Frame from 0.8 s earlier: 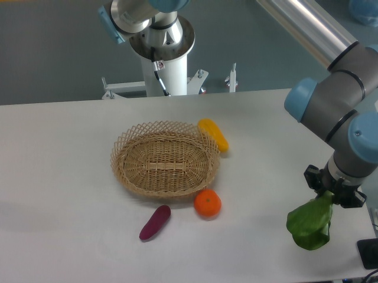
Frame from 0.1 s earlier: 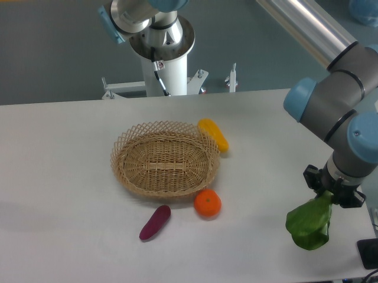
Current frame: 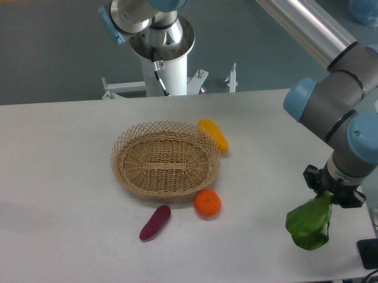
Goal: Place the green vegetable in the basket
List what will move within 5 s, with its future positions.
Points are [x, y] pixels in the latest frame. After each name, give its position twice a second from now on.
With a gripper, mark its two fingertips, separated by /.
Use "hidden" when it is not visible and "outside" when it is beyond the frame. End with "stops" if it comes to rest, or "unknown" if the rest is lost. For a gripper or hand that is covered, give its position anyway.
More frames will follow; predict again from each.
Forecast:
green bok choy: [315, 216] [309, 212] [280, 198] [233, 182] [190, 167] [161, 158] [149, 157] stops
gripper: [327, 202]/[320, 198] [322, 200]/[316, 196] [293, 184]/[288, 180] [245, 166]/[241, 162] [207, 157]/[203, 152] [179, 148]/[176, 143] [167, 148]/[163, 140] [168, 156]/[155, 131] [205, 162]/[185, 137] [267, 179]/[239, 157] [307, 204]/[274, 183]

